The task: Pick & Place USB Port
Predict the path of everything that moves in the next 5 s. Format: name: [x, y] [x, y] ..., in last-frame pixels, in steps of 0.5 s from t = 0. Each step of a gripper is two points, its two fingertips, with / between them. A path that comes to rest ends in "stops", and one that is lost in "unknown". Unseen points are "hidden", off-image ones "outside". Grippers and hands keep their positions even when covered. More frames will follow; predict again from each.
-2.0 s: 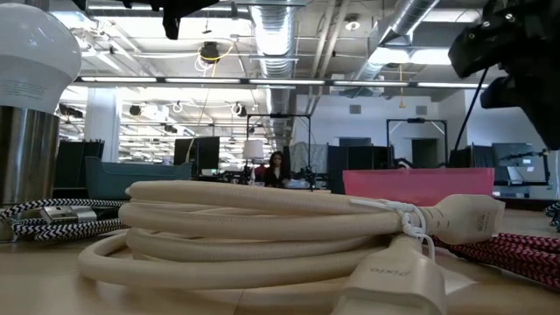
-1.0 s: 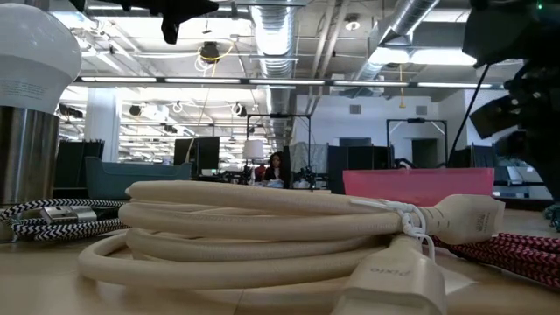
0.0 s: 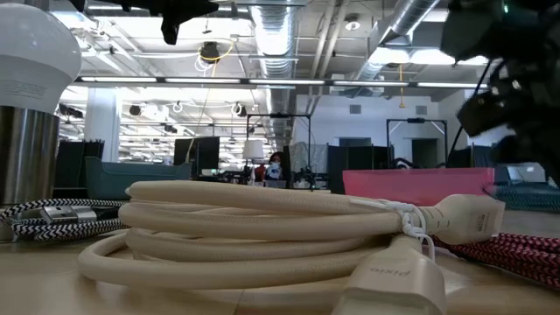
teal coiled cable: [534, 198] [426, 123] [325, 61] [305, 45] [283, 39] [254, 29] [253, 20] [252, 19] [232, 30] [187, 63] [142, 95]
robot's left gripper: [219, 7]/outside [219, 6]/outside [219, 3]/outside [245, 4]/outside [249, 7]/outside [248, 5]/outside [248, 8]/outside [248, 4]/outside outside [178, 32]/[178, 31] [149, 78]/[149, 78]
robot's right gripper: outside [407, 124]/[407, 125] [316, 61]/[316, 61] [300, 44]/[300, 44] [274, 42]/[274, 43] [239, 26]/[239, 27] [245, 6]/[245, 7] [245, 9]/[245, 10] outside/[253, 7] [299, 32]/[302, 36] [346, 33]/[349, 36]

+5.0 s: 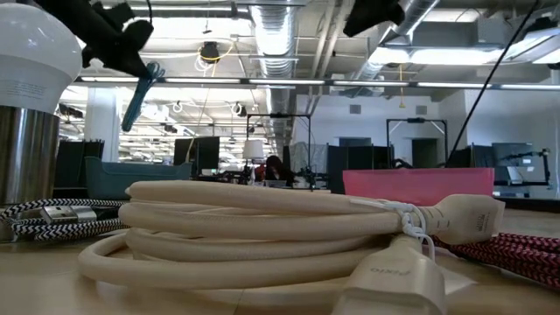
teal coiled cable: [142, 95] [136, 129] [132, 157] [131, 168] hidden hidden hidden hidden hidden hidden hidden
robot's left gripper: [149, 78]/[149, 78] [148, 118]/[148, 118] [150, 147]/[150, 147] [151, 157]/[152, 157] [150, 155]/[154, 157] [179, 90]/[182, 88] [180, 4]/outside [199, 0]/outside outside outside outside
robot's right gripper: [346, 33]/[349, 36] [379, 59]/[382, 61] [388, 47]/[392, 51] [388, 47]/[392, 51] [388, 47]/[392, 51] [382, 39]/[385, 43] [349, 12]/[351, 18] [347, 21]/[347, 29] outside outside outside

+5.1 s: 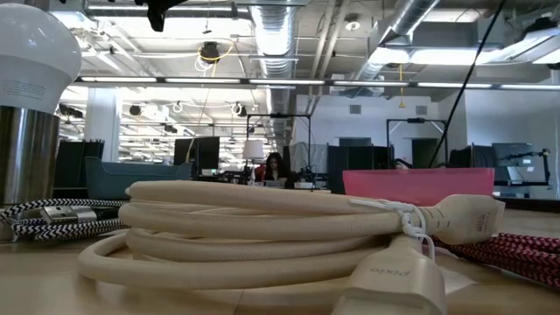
beige coiled cable: hidden hidden hidden hidden hidden [518, 75] [472, 93] [427, 117] [427, 150] [435, 168] hidden
robot's right gripper: outside outside outside outside outside outside [474, 85]/[474, 85] [445, 104]/[445, 103] [454, 145]/[454, 145] [468, 164]/[468, 164] [465, 167]/[473, 164]

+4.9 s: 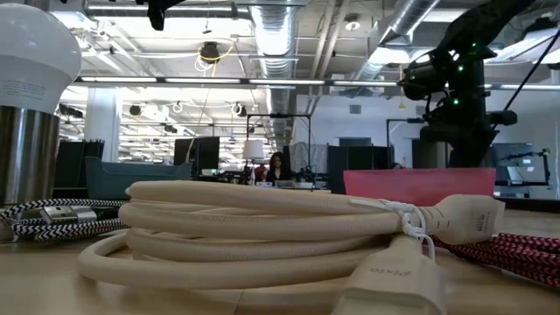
robot's left gripper: outside outside outside outside outside outside [198, 44]/[199, 40] [207, 37]/[207, 33] [208, 35]/[208, 35] [193, 62]/[193, 62] [223, 57]/[223, 57]
robot's right gripper: [466, 168]/[473, 166] [407, 118]/[414, 123] [383, 75]/[389, 86] outside outside outside [311, 5]/[311, 18] [315, 21]/[316, 32] [326, 38]/[328, 49] [334, 63]/[336, 67] [338, 72]/[341, 76]

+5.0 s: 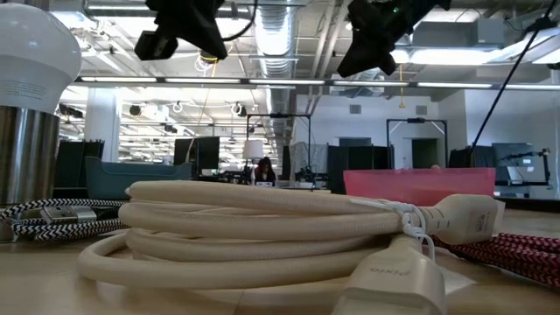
robot's left gripper: [223, 57]/[223, 57] [211, 68]/[211, 68] [247, 76]/[247, 76] [208, 85]/[208, 85] [217, 86]/[217, 86] [214, 90]/[225, 87] [180, 128]/[205, 124] [180, 168]/[217, 159] [190, 169]/[224, 160] [176, 213]/[213, 209] [175, 227]/[196, 226]
robot's right gripper: [338, 72]/[341, 76] [340, 77]/[342, 80] [350, 89]/[353, 91] [357, 95]/[359, 96] [365, 101]/[368, 102] stops

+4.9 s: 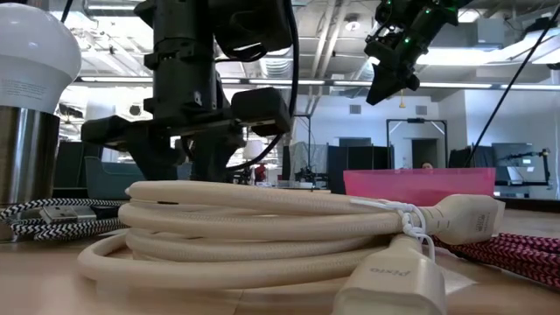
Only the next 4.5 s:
black-and-white braided USB cable: [87, 220] [131, 208] [186, 126] [164, 104] [154, 109] [142, 139] [136, 159] hidden hidden hidden
robot's left gripper: [173, 227]/[203, 225] [208, 210]/[211, 210] [229, 114]/[231, 113] [187, 92]/[188, 92] [163, 96]/[164, 96] [154, 136]/[154, 136] [150, 156]/[151, 156] [150, 154]/[155, 156] [198, 121]/[202, 121] [226, 99]/[227, 98]

